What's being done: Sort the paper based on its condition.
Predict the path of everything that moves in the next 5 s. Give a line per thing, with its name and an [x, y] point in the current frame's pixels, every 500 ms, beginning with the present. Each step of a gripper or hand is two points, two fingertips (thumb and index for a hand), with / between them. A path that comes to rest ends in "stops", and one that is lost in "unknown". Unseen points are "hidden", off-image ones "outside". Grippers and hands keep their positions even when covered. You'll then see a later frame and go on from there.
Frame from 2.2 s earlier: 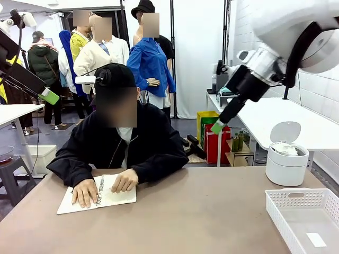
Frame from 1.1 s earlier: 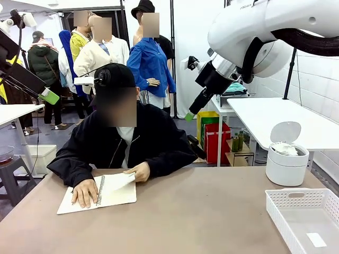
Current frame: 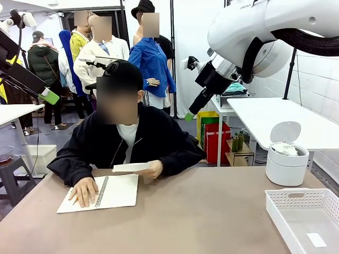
white notebook page: [131, 168] [125, 162] hidden hidden hidden hidden hidden [206, 191] stops
hand on the left: [98, 193]/[93, 203] [101, 163]/[111, 176] [103, 151]/[120, 165] [104, 150]/[121, 163] [105, 150]/[124, 162] [105, 153]/[128, 161] [109, 154]/[130, 155] [109, 154]/[126, 154] [110, 153]/[121, 157] [93, 161]/[94, 165] [87, 174]/[85, 183]
hand on the right: [142, 166]/[134, 173] [130, 163]/[130, 169] [121, 159]/[121, 166] [112, 154]/[109, 162] [109, 150]/[103, 158] [146, 161]/[146, 167] [189, 183]/[200, 190] [180, 190]/[196, 196] [148, 179]/[155, 186] [129, 185]/[133, 199] [128, 191]/[130, 200]
robot's right gripper: [196, 112]/[187, 121] [196, 112]/[187, 121] [195, 109]/[186, 118] [197, 99]/[187, 107] [202, 91]/[192, 99] [203, 85]/[193, 94] [200, 80]/[190, 89] [200, 79]/[190, 88] [201, 83]/[191, 92] [215, 136]/[207, 144] [211, 158]/[198, 171]

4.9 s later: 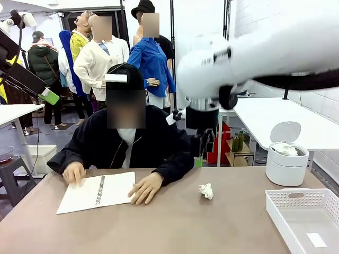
spiral notebook: [99, 191] [90, 190] stops
white notebook page: [206, 191] [206, 191] [206, 191] [206, 191] [206, 191] [206, 191] [206, 191] [206, 191] [207, 191] [214, 184] [226, 173]
white notebook page: [117, 189] [108, 184] stops
orange pencil: hidden [102, 168] [108, 171] stops
hand on the left: [83, 175]/[78, 185] [104, 170]/[110, 175] [112, 173]/[116, 178] [116, 174]/[119, 181] stops
hand on the right: [128, 196]/[132, 203] [127, 173]/[124, 187] [127, 175]/[124, 186] stops
robot's right gripper: [210, 154]/[200, 167] [217, 160]/[199, 171] [215, 165]/[197, 176] [212, 186]/[194, 196] [217, 189]/[198, 197] [216, 192]/[198, 200] [216, 192]/[197, 199] [214, 193]/[199, 199] [211, 194]/[200, 199] [210, 195]/[202, 198] [225, 180]/[218, 183]

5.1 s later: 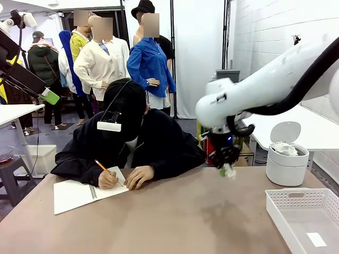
white notebook page: [229, 171] [263, 150] [263, 148] [270, 147] [278, 146] [282, 147] [283, 150] [283, 150] stops
orange pencil: [109, 173] [108, 174] [104, 167] [106, 169] [109, 170] stops
small white lidded trash bin: [287, 158] [287, 158] [287, 158] [286, 157] [285, 157] [285, 157] [283, 157] [282, 157] [282, 157] [281, 158] [280, 159]
robot's right gripper: [232, 173]/[225, 176] [265, 156]/[257, 158] [266, 153]/[258, 154] [265, 136]/[257, 137] [271, 142]/[266, 145] [277, 143]/[274, 147] [279, 152]/[277, 156] [276, 155]/[274, 161] [276, 155]/[274, 160] [277, 154]/[274, 160] [280, 144]/[273, 157]

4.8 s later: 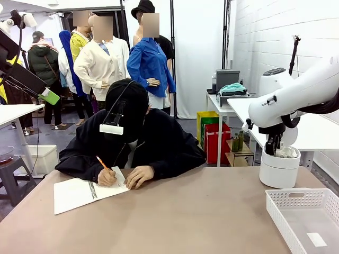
spiral notebook: [90, 190] [90, 190] [90, 190] [90, 190] [90, 190] [90, 190] [90, 190] [90, 190] [91, 190] [95, 188] [100, 187]
white notebook page: [108, 184] [108, 184] [108, 184] [108, 184] [108, 184] [108, 184] [108, 184] [108, 184] [110, 184] [113, 184] [117, 185]
orange pencil: [108, 170] [110, 170] [110, 170] [109, 170] [108, 170] [108, 170] [107, 170] [95, 167] [83, 164] hidden hidden
hand on the left: [113, 173]/[116, 179] [116, 172]/[119, 178] [116, 172]/[119, 178] [115, 172]/[118, 178] [114, 172]/[117, 178] [114, 172]/[117, 178] [113, 172]/[116, 179] [100, 174]/[100, 179] [89, 177]/[85, 182] [90, 181]/[85, 188] [91, 186]/[86, 195]
hand on the right: [128, 176]/[124, 185] [128, 176]/[125, 185] [128, 176]/[125, 185] [128, 176]/[125, 185] [128, 176]/[125, 184] [128, 176]/[125, 184] [128, 176]/[125, 184] [126, 174]/[124, 183] [121, 175]/[121, 183] [115, 180]/[115, 189] [109, 185]/[109, 195]
robot's right gripper: [278, 149]/[273, 159] [281, 140]/[274, 153] [280, 133]/[269, 144] [275, 132]/[264, 141] [273, 130]/[264, 140] [275, 130]/[265, 140] [275, 130]/[265, 140] [264, 114]/[253, 121] [243, 91]/[230, 95] [217, 84]/[202, 90] [209, 86]/[199, 92]

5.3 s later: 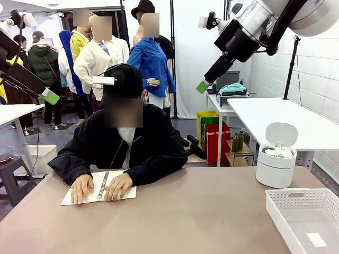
white notebook page: [120, 185] [120, 185] [120, 179] [120, 171] [125, 161] [129, 151] [123, 149] [115, 149] hidden [141, 149] [151, 152]
hand on the left: [92, 188]/[86, 198] [99, 189]/[96, 198] [100, 189]/[96, 198] [100, 189]/[96, 198] [106, 165]/[105, 175] [112, 140]/[114, 151] [113, 141]/[116, 149] [113, 149]/[117, 152] [118, 143]/[127, 152] [122, 142]/[136, 156] [112, 146]/[124, 159]
hand on the right: [105, 188]/[105, 199] [113, 186]/[112, 194] [126, 172]/[126, 184] [132, 166]/[127, 176] [131, 160]/[129, 169] [129, 155]/[132, 161] [124, 149]/[126, 149] [119, 144]/[118, 137] [118, 142]/[111, 149] [139, 137]/[136, 144] [147, 142]/[144, 149]

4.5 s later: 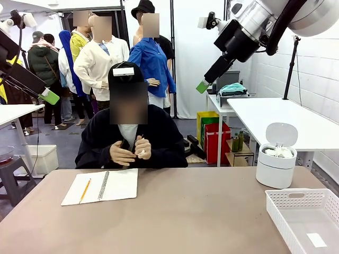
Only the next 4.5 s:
white notebook page: [141, 149] [151, 152] [160, 156] [169, 160] [185, 173] [201, 186] [214, 196] stops
orange pencil: [85, 191] [85, 191] [85, 191] [85, 191] [85, 191] [85, 191] [85, 190] [84, 184] [83, 178] [83, 176]
hand on the left: [122, 142]/[136, 156] [112, 146]/[124, 159] [102, 151]/[112, 162] [92, 156]/[100, 165] [91, 155]/[97, 164] [89, 154]/[94, 164] [88, 155]/[92, 165] [86, 163]/[94, 173] [85, 172]/[95, 180] [84, 175]/[95, 182]
hand on the right: [139, 137]/[136, 144] [147, 142]/[144, 149] [154, 147]/[153, 154] [162, 152]/[162, 159] [164, 158]/[166, 164] [167, 163]/[171, 169] [166, 169]/[170, 174] [148, 175]/[151, 183] [130, 181]/[131, 191] [123, 183]/[123, 194]
robot's right gripper: [208, 85]/[199, 91] [208, 85]/[199, 91] [208, 85]/[199, 91] [208, 85]/[199, 91] [208, 85]/[199, 91] [208, 85]/[199, 91] [208, 85]/[199, 91] [208, 85]/[199, 91] [208, 85]/[199, 92] [210, 97]/[201, 102]

